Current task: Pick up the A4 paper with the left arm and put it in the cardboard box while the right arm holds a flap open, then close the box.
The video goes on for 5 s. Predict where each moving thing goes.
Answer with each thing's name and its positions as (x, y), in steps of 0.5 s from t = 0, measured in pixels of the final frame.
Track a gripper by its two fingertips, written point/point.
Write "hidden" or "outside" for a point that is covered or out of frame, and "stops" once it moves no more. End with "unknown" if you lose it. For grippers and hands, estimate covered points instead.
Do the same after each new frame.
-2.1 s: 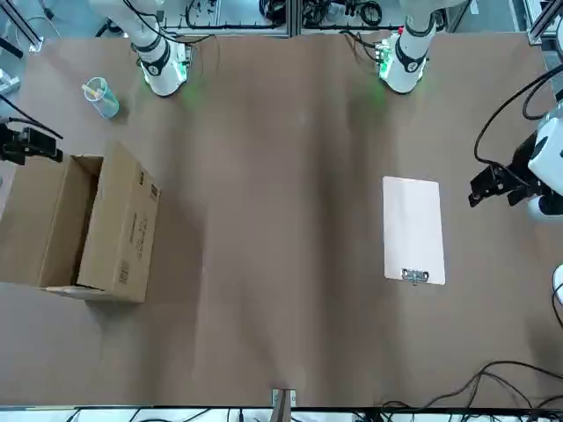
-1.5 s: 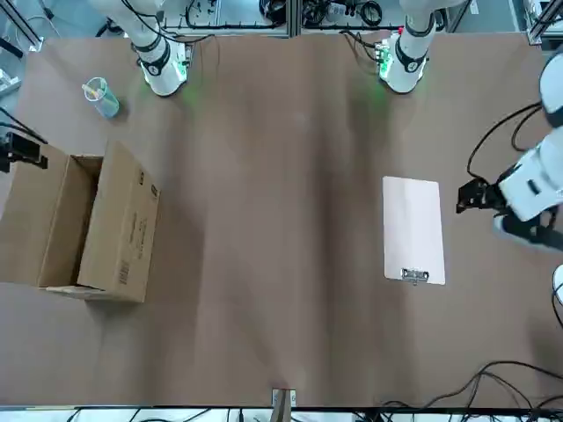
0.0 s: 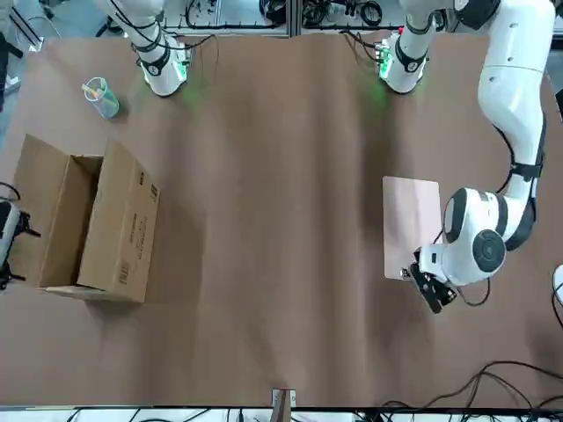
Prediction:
brown cardboard box: (88, 224) (88, 224) (88, 224) (88, 224) (88, 224) (89, 223) (90, 222) (96, 220) (105, 217) (116, 212) (142, 202)
left gripper: (40, 235)/(26, 280) (44, 245)/(29, 287) (49, 253)/(35, 293) (58, 258)/(46, 297) (59, 264)/(48, 301) (58, 273)/(52, 295) (57, 281)/(56, 290) (64, 283)/(64, 288) (74, 283)/(74, 287) (86, 281)/(86, 284) (113, 274)/(113, 277)

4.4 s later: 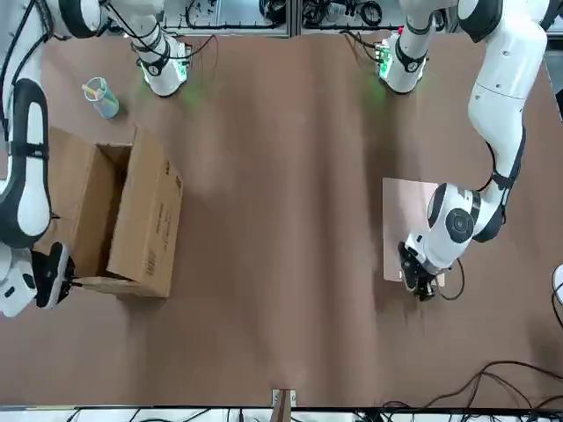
brown cardboard box: (112, 215) (136, 203) (167, 199) (201, 199) (226, 201) (241, 201) (250, 200) (257, 201) stops
white paper clipboard: (413, 232) (410, 237) (407, 235) (414, 232) (429, 240) (442, 243) (453, 241) (460, 239) (455, 240) (424, 235) (384, 214)
left gripper: (82, 283)/(82, 286) (107, 275)/(107, 278) (141, 270)/(141, 273) (178, 266)/(178, 269) (205, 262)/(205, 266) (222, 259)/(222, 263) (235, 256)/(235, 259) (243, 255)/(243, 259) (247, 256)/(246, 262) (248, 247)/(240, 270) (232, 234)/(213, 275)
right gripper: (413, 276)/(414, 280) (413, 280)/(414, 284) (413, 280)/(415, 283) (419, 280)/(420, 284) (437, 292)/(439, 295) (459, 300)/(461, 303) (475, 301)/(477, 305) (488, 302)/(490, 305) (488, 304)/(489, 308) (460, 297)/(462, 301) (421, 280)/(423, 284)

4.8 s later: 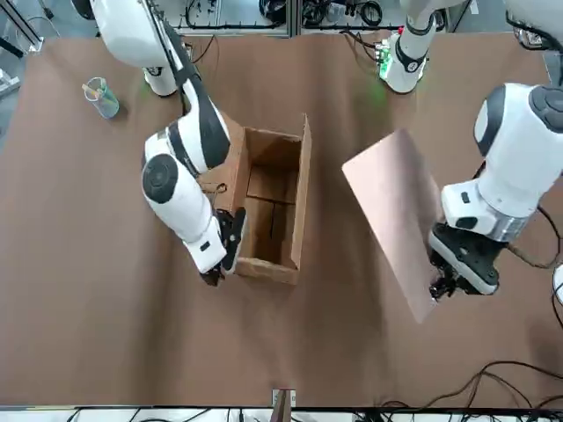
white paper clipboard: (402, 222) (356, 203) (310, 182) (282, 171) (287, 172) (292, 173) (281, 178) (271, 182) (266, 185) (268, 187) (260, 189)
left gripper: (244, 240)/(224, 280) (216, 225)/(195, 267) (167, 212)/(139, 254) (144, 217)/(114, 256) (125, 222)/(109, 245) (106, 226)/(105, 234) (99, 232)/(96, 240) stops
right gripper: (439, 287)/(441, 290) (395, 271)/(397, 274) (353, 247)/(355, 251) (326, 235)/(328, 238) (315, 230)/(317, 234) (304, 225)/(305, 229) (289, 224)/(290, 229) (280, 229)/(281, 233) (274, 231)/(274, 236) (273, 233)/(273, 237) (263, 231)/(263, 236)

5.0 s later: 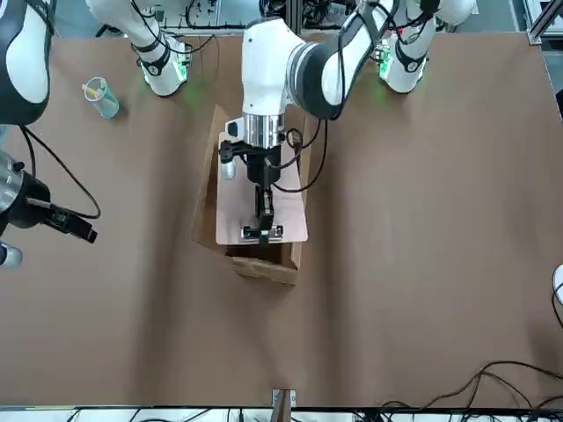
white paper clipboard: (260, 189) (260, 192) (262, 196) (268, 202) stops
left gripper: (96, 234)/(93, 242) (92, 235)/(89, 243) (90, 236)/(86, 244) (90, 236)/(86, 244) (93, 234)/(89, 241) (93, 232)/(90, 240) (93, 227)/(90, 235) (93, 223)/(91, 231) stops
right gripper: (263, 231)/(263, 236) (262, 235)/(262, 239) (264, 238)/(264, 242) (270, 243)/(270, 247) (276, 249)/(276, 253) (274, 251)/(274, 255) (272, 251)/(273, 255) (271, 251)/(272, 255) (271, 250)/(272, 254) (268, 247)/(268, 251) (266, 246)/(266, 251)

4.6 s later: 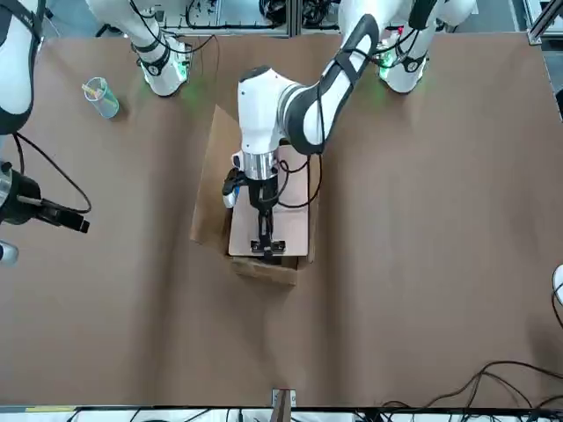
white paper clipboard: (270, 202) (269, 203) (268, 204) (268, 205) (267, 205) (267, 203) (267, 201) (267, 198) (266, 198) (265, 209) (265, 217)

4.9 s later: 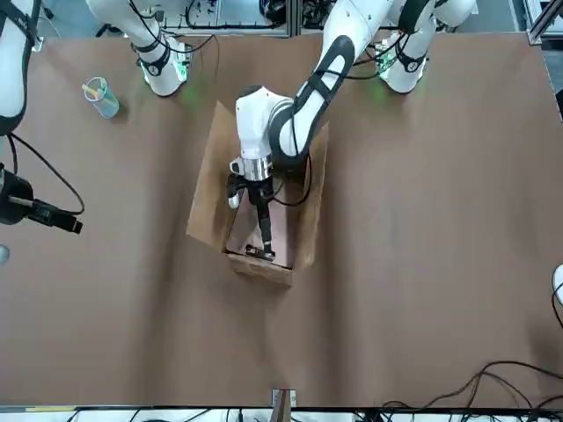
left gripper: (82, 224)/(79, 232) (91, 223)/(89, 231) (101, 221)/(99, 229) (111, 220)/(109, 228) (132, 207)/(131, 215) (147, 197)/(147, 205) (164, 185)/(164, 193) (186, 176)/(186, 184) (202, 169)/(202, 177) (215, 165)/(215, 174) (237, 172)/(237, 180)
right gripper: (268, 250)/(267, 255) (301, 247)/(301, 253) (335, 244)/(335, 250) (368, 241)/(369, 248) (377, 256)/(378, 264) (366, 259)/(365, 267) (327, 242)/(327, 250) (302, 227)/(302, 235) (280, 214)/(281, 222) (270, 212)/(271, 220) (269, 213)/(270, 221)

